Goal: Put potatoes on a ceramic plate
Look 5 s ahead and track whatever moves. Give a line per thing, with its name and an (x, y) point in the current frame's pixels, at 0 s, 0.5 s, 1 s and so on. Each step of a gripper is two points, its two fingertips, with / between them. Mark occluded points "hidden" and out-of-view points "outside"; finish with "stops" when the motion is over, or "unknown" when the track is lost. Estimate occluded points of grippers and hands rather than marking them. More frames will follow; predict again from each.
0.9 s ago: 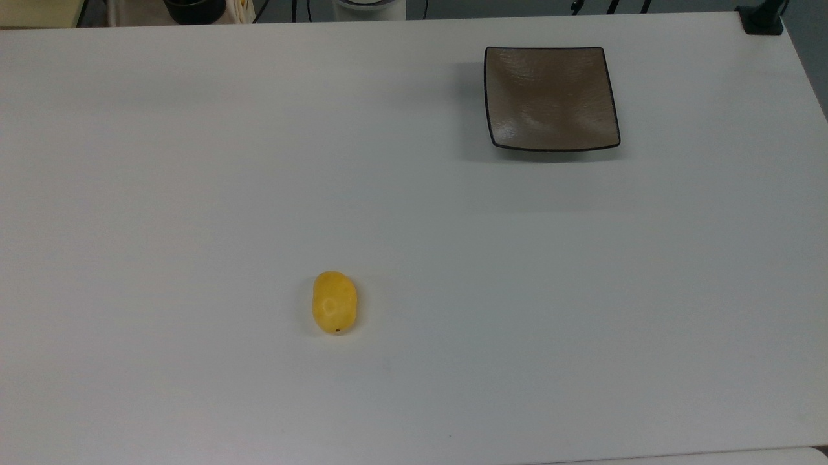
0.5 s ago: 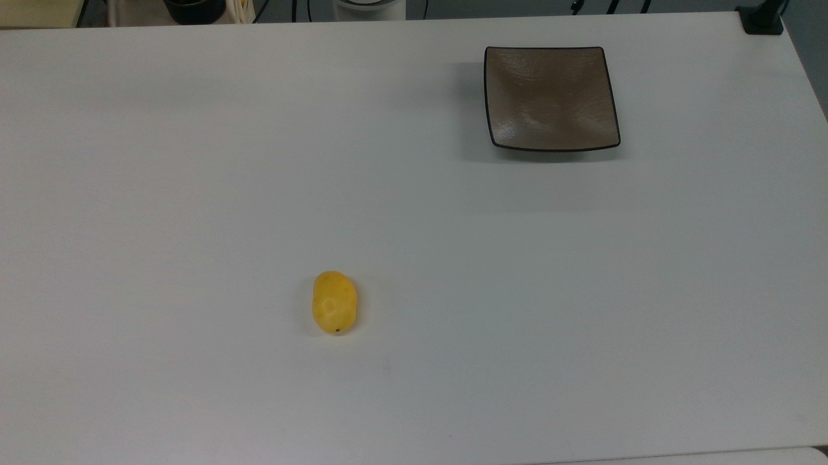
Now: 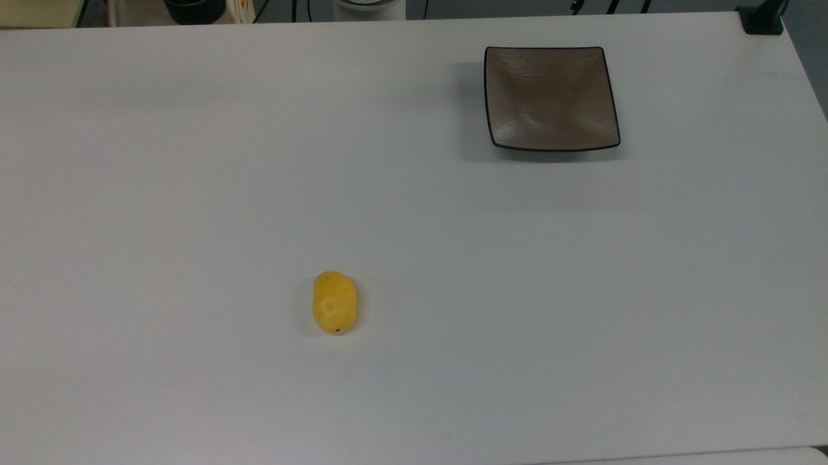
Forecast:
gripper: outside (380, 7)/outside (354, 47)/(431, 39) (329, 125)/(407, 124) (304, 203)/(379, 207) (297, 251)/(365, 257) (299, 273)/(363, 279) (299, 292)/(361, 298) (297, 299)/(357, 305) (303, 304)/(356, 309) (313, 307)/(353, 310)

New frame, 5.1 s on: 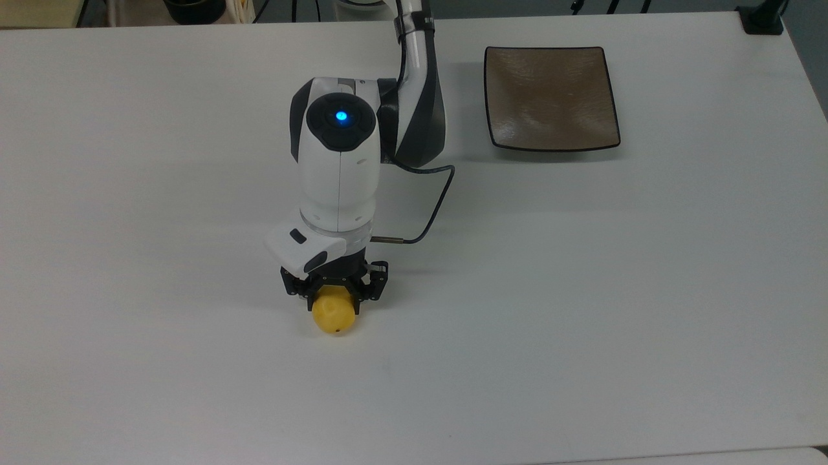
yellow potato: (334, 304) (338, 238) (376, 105) (442, 39) (502, 22) (540, 51) (550, 97) stops
gripper: (314, 307)/(354, 310) (312, 255)/(358, 258) (354, 106)/(404, 105) (418, 35)/(464, 31) (478, 25)/(521, 23) (519, 54)/(558, 54) (532, 100)/(567, 100) (529, 105)/(570, 103) (536, 99)/(589, 96) (478, 22)/(545, 29) outside/(431, 11)

